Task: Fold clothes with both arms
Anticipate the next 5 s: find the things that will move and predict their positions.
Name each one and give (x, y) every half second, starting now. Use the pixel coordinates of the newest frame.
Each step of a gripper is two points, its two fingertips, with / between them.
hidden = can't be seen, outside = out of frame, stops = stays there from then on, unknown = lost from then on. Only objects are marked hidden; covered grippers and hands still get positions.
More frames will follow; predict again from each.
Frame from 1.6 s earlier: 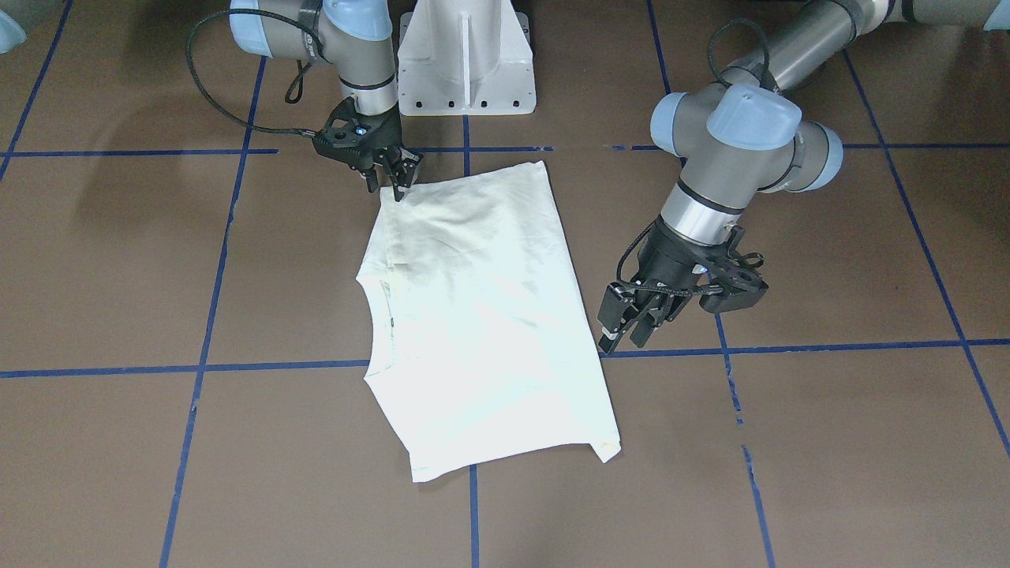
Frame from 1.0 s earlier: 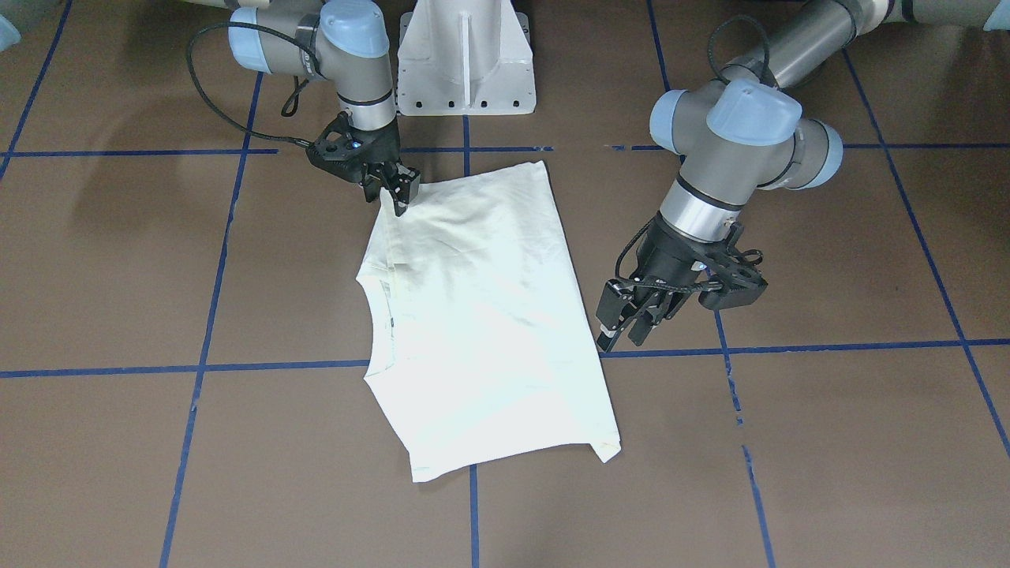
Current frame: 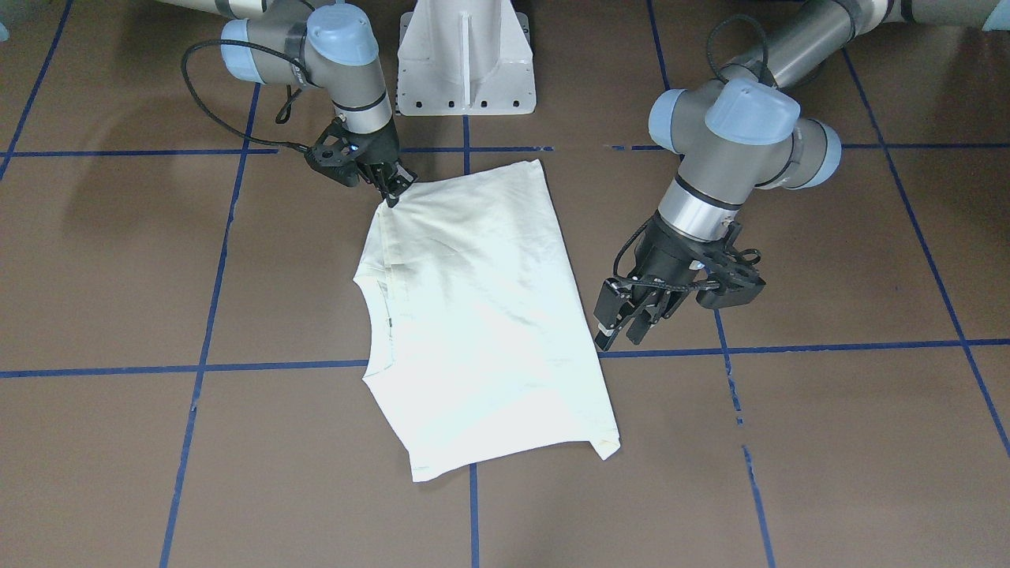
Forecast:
white T-shirt: (481, 314) (476, 304) (470, 295) (470, 294) (470, 293) (470, 293) (470, 287) (470, 257) (475, 272) (479, 299) (482, 308)
robot's left gripper: (630, 343)/(600, 349) (604, 302)/(578, 309) (563, 198)/(543, 206) (548, 166)/(529, 176) (551, 157)/(532, 168) (548, 157)/(537, 164) (536, 144)/(536, 144) (524, 88)/(523, 88) (553, 189)/(552, 189) (577, 284)/(576, 284) (589, 338)/(588, 338)
robot's right gripper: (393, 206)/(393, 205) (395, 187)/(393, 186) (400, 168)/(399, 167) (400, 166)/(399, 166) (401, 166)/(400, 166) (401, 166)/(400, 165) (402, 162)/(401, 162) (398, 126)/(397, 125) (388, 216)/(387, 215) (400, 304)/(399, 303) (413, 347)/(412, 346)

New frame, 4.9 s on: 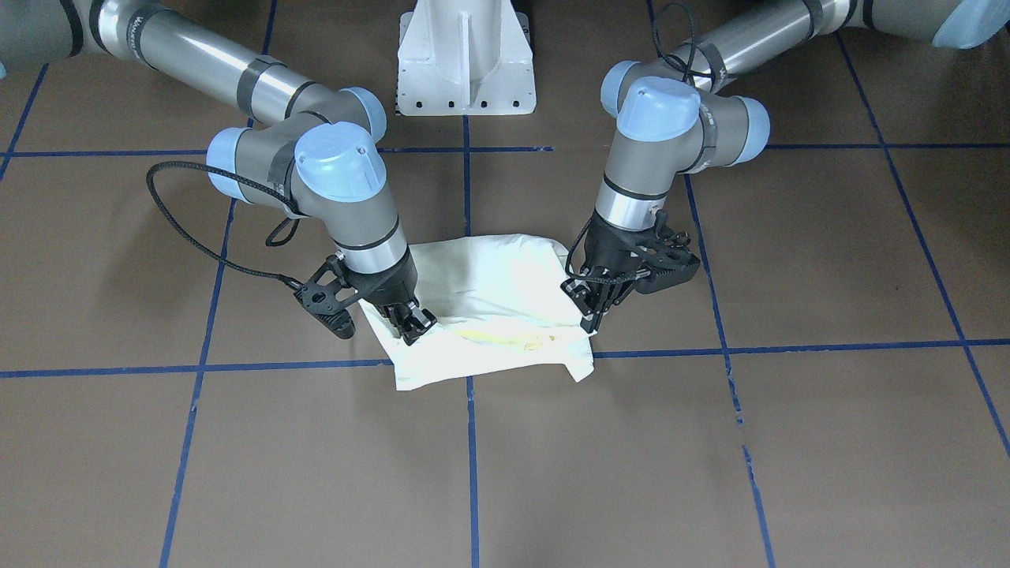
robot's left gripper: (588, 331)/(587, 331) (594, 348)/(582, 350) (610, 309)/(606, 310) (578, 299)/(577, 299) (554, 265)/(554, 265) (552, 222)/(552, 222) (555, 225)/(555, 225) (525, 253)/(525, 253) (547, 257)/(546, 257) (559, 248)/(558, 248) (515, 246)/(515, 246)
robot's right gripper: (412, 341)/(411, 341) (413, 362)/(412, 361) (414, 362)/(413, 361) (416, 361)/(415, 360) (416, 361)/(415, 360) (415, 362)/(414, 361) (415, 363)/(412, 361) (414, 374)/(381, 355) (400, 371)/(353, 347) (392, 366)/(346, 342) (377, 359)/(331, 335)

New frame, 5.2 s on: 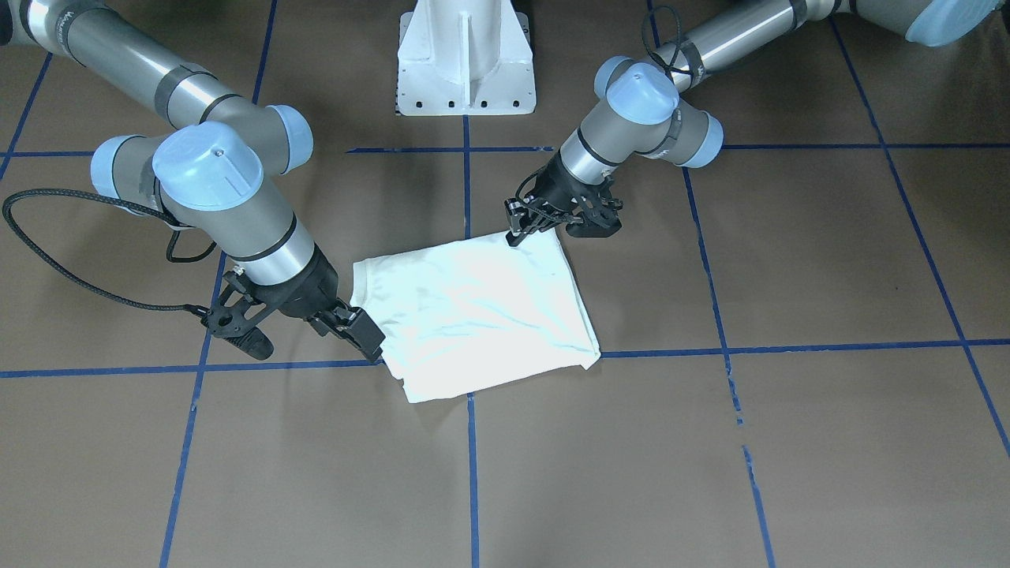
white T-shirt: (477, 311) (481, 307) (488, 301) (495, 296) stops
robot's left gripper: (509, 244)/(509, 244) (528, 240)/(528, 240) (543, 240)/(543, 240) (562, 242)/(562, 242) (575, 243)/(575, 243) (586, 247)/(586, 247) (623, 254)/(622, 254) (727, 264)/(727, 264) (900, 271)/(900, 271) outside outside
robot's right gripper: (376, 358)/(330, 334) (376, 357)/(330, 333) (376, 355)/(330, 332) (376, 355)/(330, 332) (376, 355)/(330, 332) (378, 355)/(332, 331) (370, 357)/(325, 333) (273, 357)/(224, 338) (123, 342)/(63, 334) outside outside

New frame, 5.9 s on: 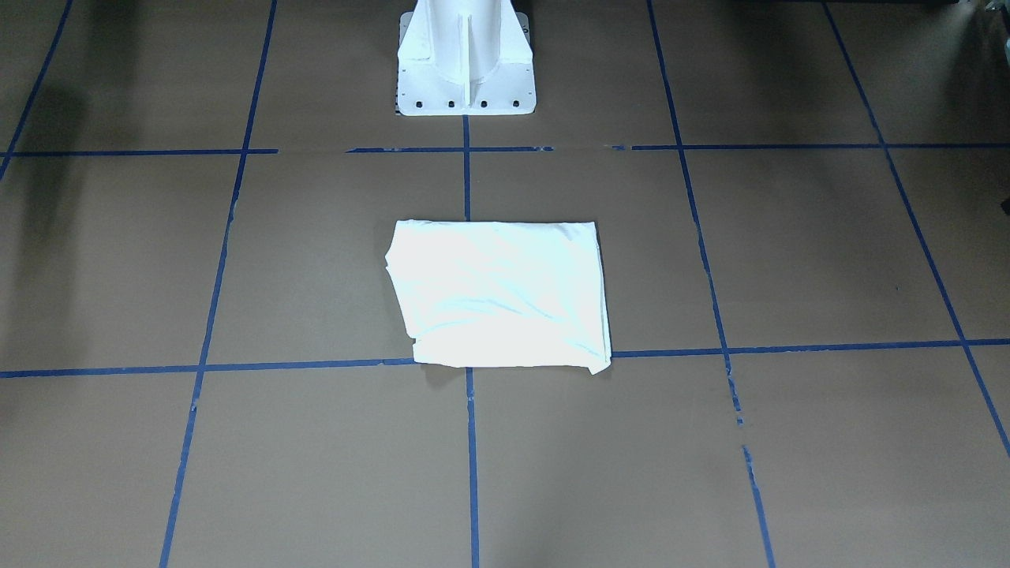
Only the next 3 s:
robot's left gripper: outside/(1008, 213) outside/(1003, 196) outside/(1003, 199) outside outside stops

